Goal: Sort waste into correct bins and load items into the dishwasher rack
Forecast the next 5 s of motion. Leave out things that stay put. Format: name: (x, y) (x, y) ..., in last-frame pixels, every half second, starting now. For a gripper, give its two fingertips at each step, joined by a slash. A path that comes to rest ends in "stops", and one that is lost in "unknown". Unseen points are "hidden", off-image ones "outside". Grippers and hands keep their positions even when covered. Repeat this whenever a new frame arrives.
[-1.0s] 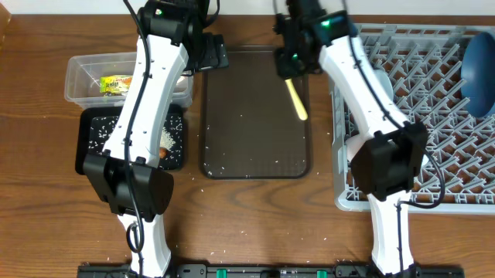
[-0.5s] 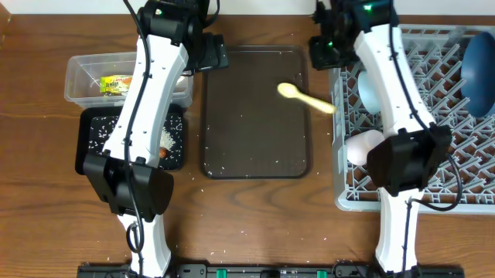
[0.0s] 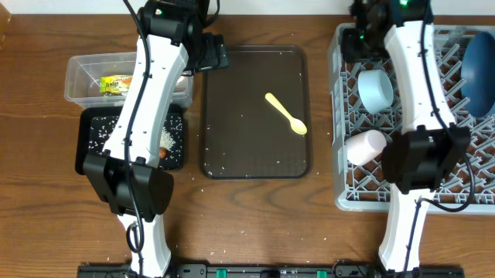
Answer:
yellow plastic spoon: (287, 114) (287, 114) (287, 114) (304, 99) (326, 77) (349, 56) (348, 95) stops
robot's right gripper: (342, 58)/(353, 57) (294, 93)/(306, 86) (285, 117)/(294, 109) (286, 118)/(286, 118) (284, 111)/(284, 111) (351, 59)/(351, 59) (344, 78)/(362, 76) (353, 61)/(398, 57) (409, 109)/(473, 105) (420, 132)/(482, 136) (370, 155)/(416, 151)

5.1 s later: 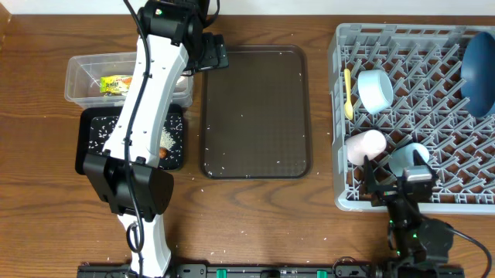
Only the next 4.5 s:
robot's left gripper: (173, 66)/(214, 61) (173, 66)/(214, 61) (173, 66)/(214, 61) (171, 70)/(213, 65) (136, 44)/(185, 38) (116, 136)/(159, 126) (131, 158)/(171, 152) (136, 160)/(175, 155) stops

